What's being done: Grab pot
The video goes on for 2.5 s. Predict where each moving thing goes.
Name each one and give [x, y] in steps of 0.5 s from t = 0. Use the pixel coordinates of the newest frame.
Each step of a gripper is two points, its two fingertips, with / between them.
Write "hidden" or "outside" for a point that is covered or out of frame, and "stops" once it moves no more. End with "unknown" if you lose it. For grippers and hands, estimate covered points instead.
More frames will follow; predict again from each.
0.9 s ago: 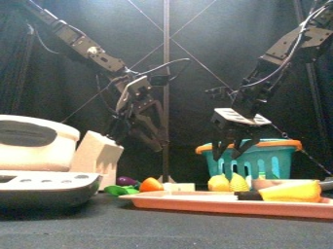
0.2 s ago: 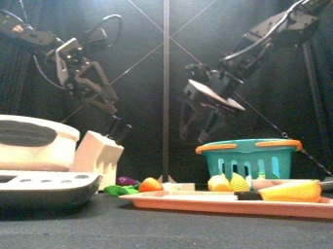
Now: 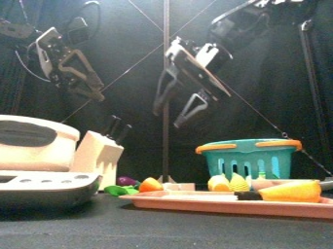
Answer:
cream pot with gray handle: [31, 144] [31, 144] [33, 143] [39, 140] [44, 137] [47, 135]
robot's left gripper: [97, 90]/[92, 76] [78, 91]/[71, 81] [77, 92]/[70, 81] stops
robot's right gripper: [146, 86]/[169, 106] [94, 69]/[121, 101] [74, 104]/[107, 131] [70, 121]/[100, 141] [87, 133]/[100, 141] [91, 127]/[97, 130]

